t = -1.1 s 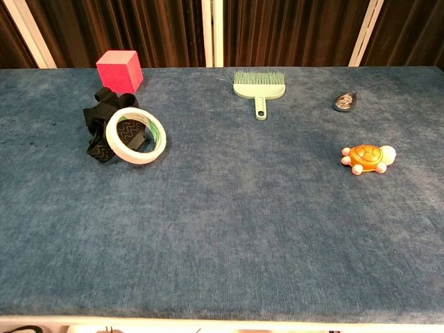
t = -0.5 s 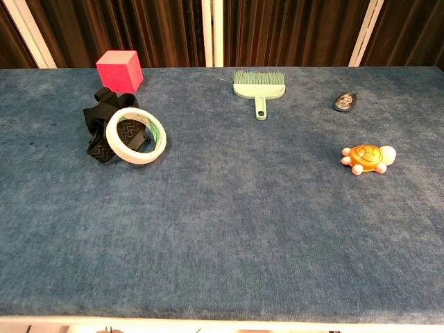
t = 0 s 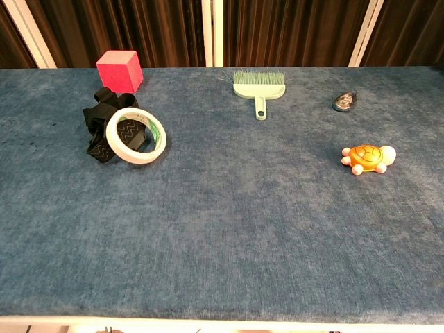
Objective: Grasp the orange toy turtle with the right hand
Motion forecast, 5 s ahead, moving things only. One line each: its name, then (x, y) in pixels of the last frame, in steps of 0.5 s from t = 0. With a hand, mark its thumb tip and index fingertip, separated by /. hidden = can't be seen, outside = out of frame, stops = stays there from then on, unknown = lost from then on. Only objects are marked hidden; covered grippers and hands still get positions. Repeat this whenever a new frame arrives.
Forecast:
orange toy turtle: (368, 158) (368, 158) (368, 158) (366, 158) (362, 159) (369, 162) (369, 162) (371, 162) (372, 159) (370, 157) (367, 147)
right robot hand: outside (408, 172)/(370, 117) (377, 166)/(352, 132) (368, 165)/(353, 146) (362, 164)/(352, 147) (369, 168)/(356, 148) (371, 169)/(354, 146) (370, 168)/(365, 152) (374, 166)/(364, 144) (386, 173)/(347, 114) (385, 169)/(352, 119)

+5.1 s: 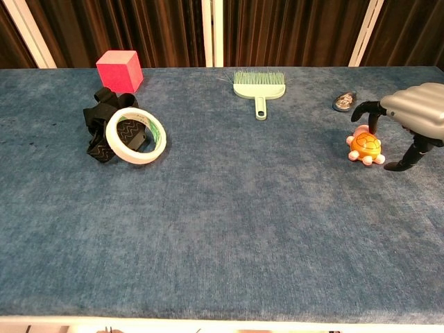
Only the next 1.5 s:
orange toy turtle: (366, 145) (368, 148) (368, 148) (374, 149)
right robot hand: (385, 167)/(353, 120) (378, 162)/(365, 139) (377, 161)/(364, 140) (407, 169)/(371, 107)

